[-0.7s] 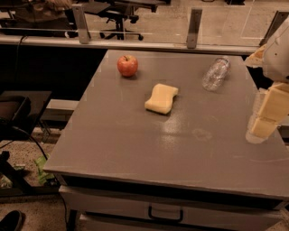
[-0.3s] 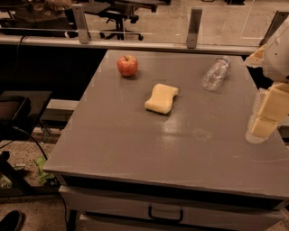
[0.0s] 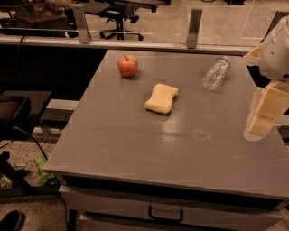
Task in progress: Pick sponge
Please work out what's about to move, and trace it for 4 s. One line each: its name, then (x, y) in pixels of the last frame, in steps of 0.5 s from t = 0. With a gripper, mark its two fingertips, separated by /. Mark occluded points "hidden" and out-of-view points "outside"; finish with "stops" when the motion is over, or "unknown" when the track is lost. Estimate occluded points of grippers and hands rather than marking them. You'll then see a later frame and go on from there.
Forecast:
yellow sponge: (161, 98) (161, 98) (161, 98) (161, 98) (161, 98) (161, 98) (161, 97) (158, 92) (154, 79)
robot gripper: (252, 138)/(243, 60) (226, 127)/(213, 61) (205, 120)/(187, 65) (189, 115)/(168, 68) (179, 112)/(156, 70) (174, 111)/(152, 76) (167, 108)/(151, 86) (164, 101)/(151, 82) (162, 89)/(149, 70)

